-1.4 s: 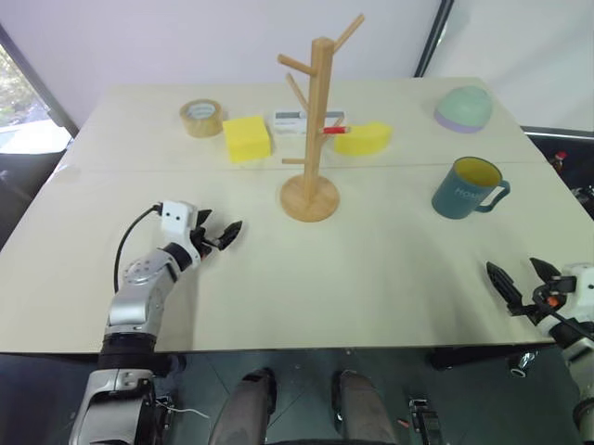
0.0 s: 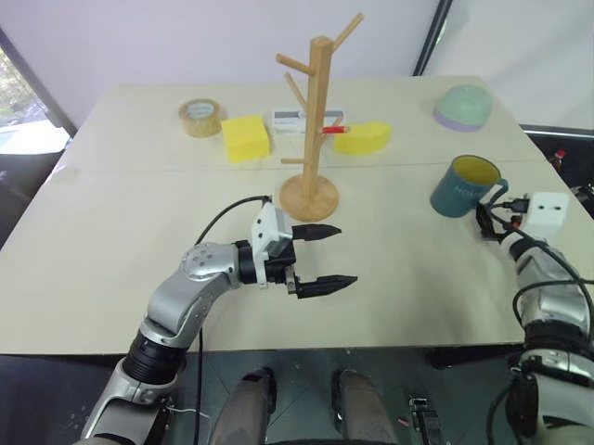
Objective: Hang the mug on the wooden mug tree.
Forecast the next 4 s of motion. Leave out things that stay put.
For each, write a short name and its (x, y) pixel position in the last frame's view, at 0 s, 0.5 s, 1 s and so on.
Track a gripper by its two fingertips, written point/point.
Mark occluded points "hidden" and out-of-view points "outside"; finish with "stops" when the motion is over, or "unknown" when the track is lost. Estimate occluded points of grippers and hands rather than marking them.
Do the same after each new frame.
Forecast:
teal mug with yellow interior: (468, 187) (447, 184) (423, 183) (358, 174) (337, 167) (333, 166) (331, 169) (325, 166) (322, 167)
left gripper: (342, 231)/(358, 278) (319, 221)/(338, 264) (293, 211)/(314, 248) (254, 183)/(276, 216) (248, 179)/(270, 213) stops
right gripper: (480, 202)/(502, 196) (466, 189)/(478, 183) (448, 176)/(456, 169) (381, 150)/(385, 144) (356, 138)/(359, 132) (350, 135)/(353, 129) (346, 137)/(349, 130) (342, 136)/(346, 128) (336, 146)/(346, 124)

